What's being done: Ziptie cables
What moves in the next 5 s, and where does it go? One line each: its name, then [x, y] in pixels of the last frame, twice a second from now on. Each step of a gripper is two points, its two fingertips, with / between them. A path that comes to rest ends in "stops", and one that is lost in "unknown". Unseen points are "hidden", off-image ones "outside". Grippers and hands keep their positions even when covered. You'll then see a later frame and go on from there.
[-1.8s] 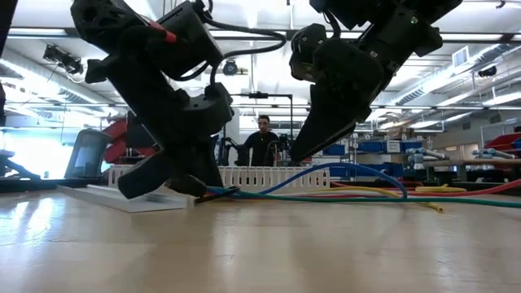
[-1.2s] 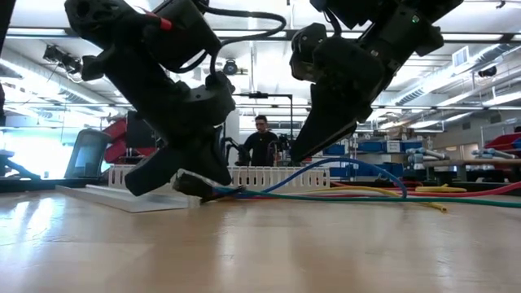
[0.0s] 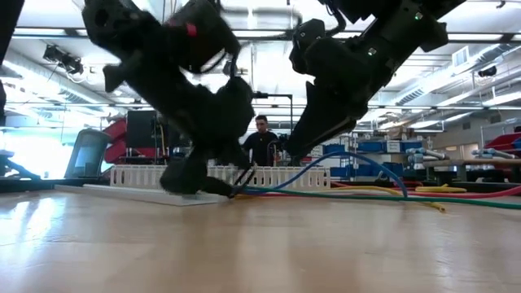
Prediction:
multicolored cable bundle: [353, 189] [353, 188] [353, 188] [353, 188] [353, 189] [353, 189] [351, 188] [353, 188] [353, 189] [358, 189] [383, 187]
black zip tie: [242, 181] [239, 164] [234, 159] [234, 160] [234, 165] [234, 165] [230, 161] [236, 164] [242, 167] [253, 158] [279, 149]
robot's left gripper: [247, 161]/[247, 161] [242, 133]/[242, 133] [233, 134]/[233, 134] [236, 133]/[236, 133] [240, 131]/[240, 131] [241, 130]/[241, 130] [243, 127]/[243, 127] [243, 128]/[243, 128] [241, 121]/[239, 130] [205, 82]/[211, 88] [207, 106]/[211, 100]
robot's right gripper: [287, 149]/[289, 151] [259, 120]/[263, 123] [235, 130]/[240, 136] [234, 129]/[239, 135] [237, 134]/[238, 135] [238, 136]/[239, 137] [234, 133]/[238, 137] [236, 137]/[240, 140] [244, 148]/[244, 148] [249, 155]/[249, 155] [267, 164]/[267, 164]

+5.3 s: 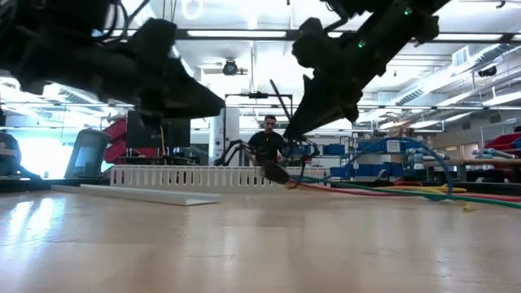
multicolored cable bundle: [398, 186] [395, 187] [394, 187] [394, 187] [392, 189] [374, 189] [355, 189] [351, 189] stops
black zip tie: [295, 144] [289, 157] [287, 157] [287, 155] [290, 156] [296, 158] [299, 153] [299, 152] [299, 151] [295, 150] [292, 149]
robot's left gripper: [221, 110]/[225, 103] [235, 122]/[240, 116] [259, 159]/[264, 164] [267, 179]/[276, 188] [271, 191]/[272, 192] [226, 157]/[226, 159] [194, 174]/[195, 181] [238, 133]/[245, 137] [234, 119]/[237, 110] [273, 107]/[272, 98] [277, 114]/[277, 107]
robot's right gripper: [287, 135]/[287, 135] [283, 159]/[283, 159] [279, 157]/[280, 157] [278, 155]/[278, 155] [278, 155]/[279, 155] [291, 165]/[291, 165] [289, 152]/[289, 152] [290, 150]/[290, 150] [291, 150]/[291, 150] [280, 144]/[280, 144] [279, 140]/[279, 140]

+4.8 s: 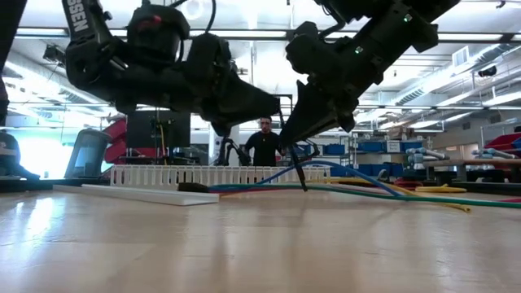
multicolored cable bundle: [348, 187] [347, 188] [347, 188] [347, 187] [350, 189] [358, 192] stops
black zip tie: [293, 150] [290, 147] [290, 146] [292, 148] [298, 151] [305, 151] [301, 145] [299, 144] [305, 144] [315, 145] [313, 137]
robot's left gripper: [277, 110]/[278, 103] [282, 106]/[282, 99] [282, 105]/[282, 105] [282, 101]/[282, 101] [282, 101]/[282, 101] [279, 98]/[279, 98] [273, 87]/[273, 87] [271, 85]/[271, 85] [271, 92]/[273, 86] [271, 98]/[273, 88] [258, 133]/[258, 128]
robot's right gripper: [279, 141]/[279, 141] [278, 141]/[278, 141] [278, 140]/[278, 140] [292, 152]/[292, 152] [307, 174]/[307, 174] [328, 194]/[328, 194] [331, 198]/[331, 198] [332, 198]/[332, 198] [323, 195]/[323, 195] [317, 156]/[320, 158] [367, 118]/[370, 122]

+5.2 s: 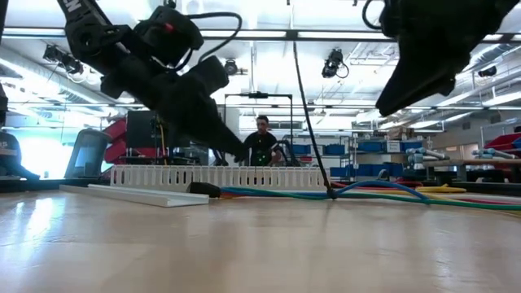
multicolored cable bundle: [361, 194] [361, 194] [371, 185] [398, 139] [368, 123] [357, 113] [357, 108] [342, 98] [327, 87] [334, 86] [336, 84]
black zip tie: [312, 133] [312, 133] [336, 132] [390, 62] [377, 54] [370, 49] [367, 45] [356, 41] [346, 38] [359, 39] [363, 29]
robot's left gripper: [246, 153]/[245, 151] [229, 187]/[227, 185] [245, 182]/[245, 183] [295, 97]/[295, 97] [294, 81]/[295, 82] [290, 86]/[291, 87] [297, 72]/[299, 73] [290, 55]/[291, 56] [278, 38]/[279, 38] [273, 45]/[273, 46] [283, 37]/[284, 37]
robot's right gripper: [378, 107]/[380, 111] [394, 138]/[397, 141] [390, 137]/[393, 140] [389, 121]/[392, 122] [385, 110]/[389, 111] [381, 129]/[394, 129] [344, 111]/[361, 118] [339, 134]/[348, 136] [328, 135]/[332, 136] [347, 139]/[347, 139] [368, 100]/[370, 101]

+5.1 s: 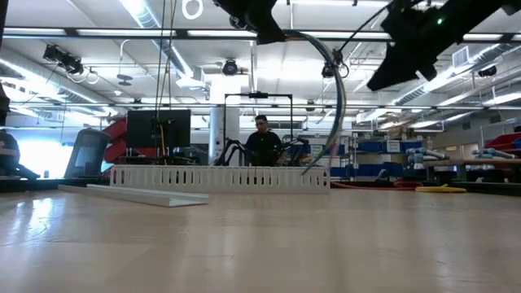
multicolored cable bundle: [336, 83] [353, 70] [333, 47] [330, 50] [304, 88] [272, 115] [247, 128] [239, 138] [235, 149] [230, 159] [229, 179]
black zip tie: [363, 26] [358, 12] [346, 6] [344, 8] [291, 39] [248, 62] [218, 84] [209, 97] [205, 108] [201, 120] [209, 124]
robot's left gripper: [283, 37]/[284, 37] [292, 24]/[293, 24] outside outside [218, 80]/[217, 81] [188, 121]/[187, 122] [164, 140]/[163, 141] [161, 157]/[160, 159] [153, 167]/[152, 168] [150, 167]/[148, 170] [144, 167]/[142, 171]
robot's right gripper: [367, 85]/[369, 87] [336, 66]/[343, 75] [313, 82]/[318, 86] [317, 94]/[317, 94] [323, 109]/[323, 109] [311, 131]/[311, 131] [291, 142]/[291, 142] [286, 144]/[286, 144] [282, 162]/[282, 162] [281, 167]/[280, 167] [280, 164]/[279, 162]

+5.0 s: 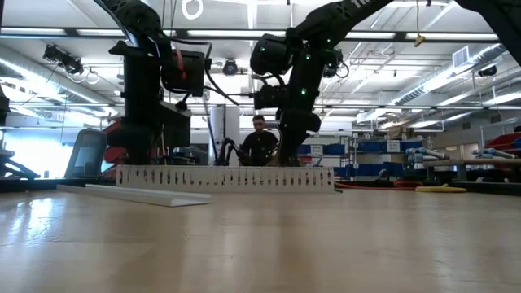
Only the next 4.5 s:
robot's left gripper: [144, 167]/[142, 171] [138, 149]/[137, 154] [140, 97]/[143, 95] [182, 94]/[182, 84] [186, 102]/[188, 100] [183, 107]/[184, 109] [138, 97]/[136, 94] [126, 115]/[124, 111] [129, 109]/[127, 104] [130, 107]/[128, 102]
robot's right gripper: [280, 164]/[279, 162] [301, 134]/[301, 132] [375, 138]/[376, 140] [315, 86]/[316, 94] [262, 128]/[263, 135] [225, 142]/[228, 146] [183, 144]/[188, 147] [166, 174]/[174, 175] [182, 203]/[188, 203] [285, 199]/[285, 199]

